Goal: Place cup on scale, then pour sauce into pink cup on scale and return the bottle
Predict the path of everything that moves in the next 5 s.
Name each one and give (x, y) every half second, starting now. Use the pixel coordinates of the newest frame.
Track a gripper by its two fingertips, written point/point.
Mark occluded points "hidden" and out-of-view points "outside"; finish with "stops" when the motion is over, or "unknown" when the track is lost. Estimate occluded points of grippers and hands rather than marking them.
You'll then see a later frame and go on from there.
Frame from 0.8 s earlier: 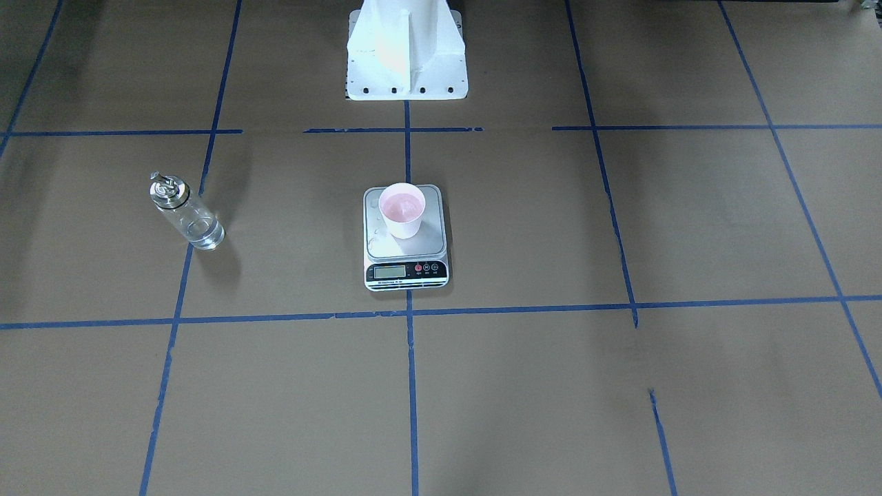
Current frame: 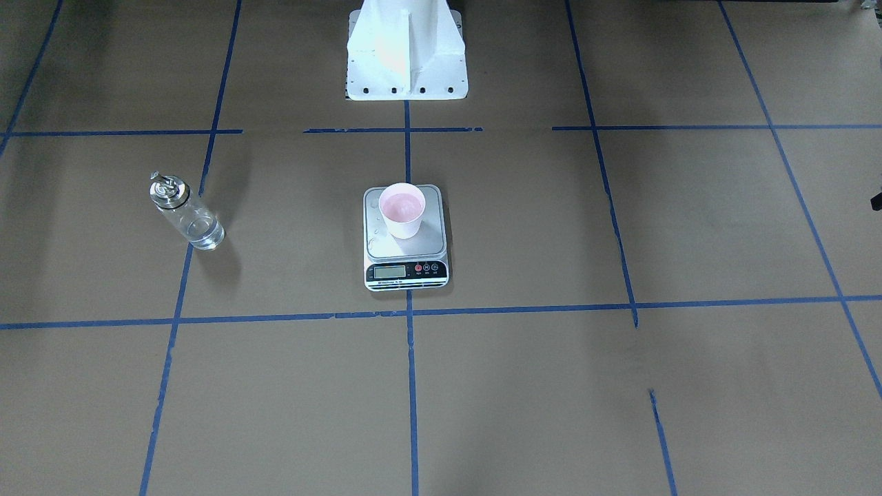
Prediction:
robot's left gripper: outside/(875, 207) outside/(871, 208) outside/(870, 208) outside/(870, 207) outside/(870, 204) outside/(870, 197) outside outside/(870, 183) outside/(867, 190) outside/(869, 198) outside/(869, 198)

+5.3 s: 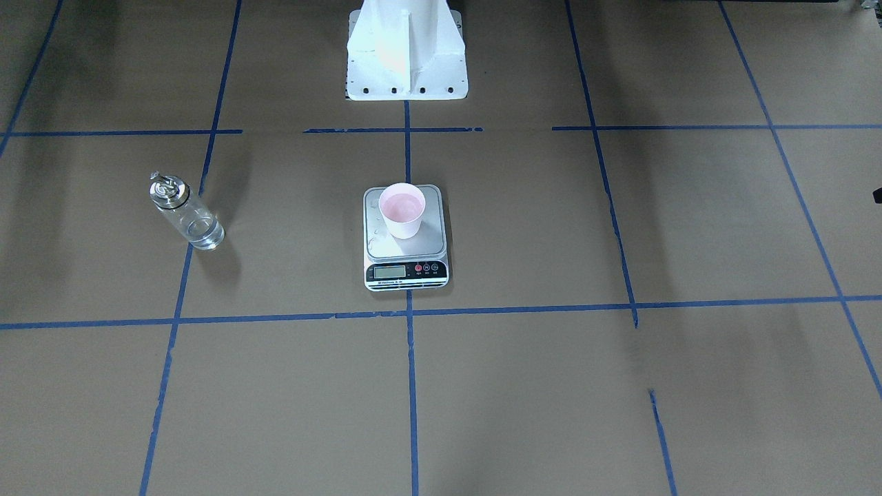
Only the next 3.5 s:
robot's left gripper: outside/(877, 198) outside outside stops

